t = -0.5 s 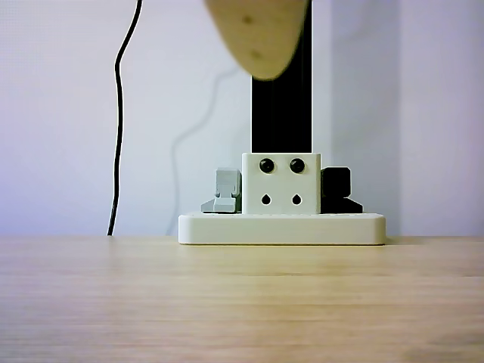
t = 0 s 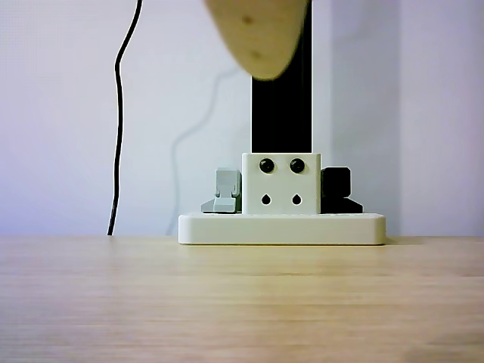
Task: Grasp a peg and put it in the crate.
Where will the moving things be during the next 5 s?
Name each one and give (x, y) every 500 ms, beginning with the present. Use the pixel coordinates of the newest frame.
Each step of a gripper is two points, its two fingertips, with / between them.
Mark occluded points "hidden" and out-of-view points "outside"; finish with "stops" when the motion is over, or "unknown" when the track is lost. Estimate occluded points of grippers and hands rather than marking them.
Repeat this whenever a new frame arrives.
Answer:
blue clothes peg: hidden hidden hidden hidden hidden hidden (255, 275) (271, 275) (273, 275) (274, 275) (275, 252)
robot gripper: (263, 74)/(265, 78) (263, 74)/(265, 78) (263, 74)/(265, 78) (265, 223)/(268, 229) (270, 202)/(282, 209) (276, 130)/(298, 136) (275, 99)/(310, 105) (241, 237)/(304, 240) (241, 251)/(301, 257) (241, 265)/(299, 274) (248, 252)/(298, 259)

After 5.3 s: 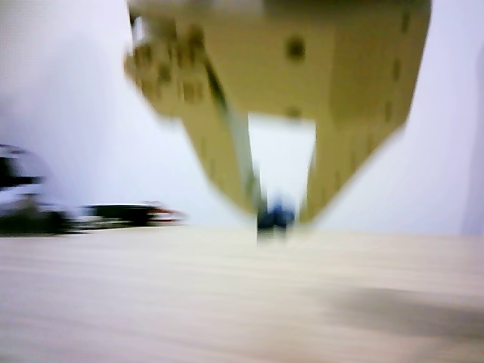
blue clothes peg: (275, 219) hidden hidden (272, 101) (275, 140) (284, 195) (292, 239) hidden hidden hidden hidden
robot gripper: (259, 219)/(300, 222) outside outside (258, 84)/(290, 88) (254, 100)/(289, 105) (247, 87)/(291, 93) (244, 71)/(290, 78) (253, 47)/(283, 53) (262, 23)/(275, 29) (268, 20)/(270, 24) (267, 46)/(270, 50)

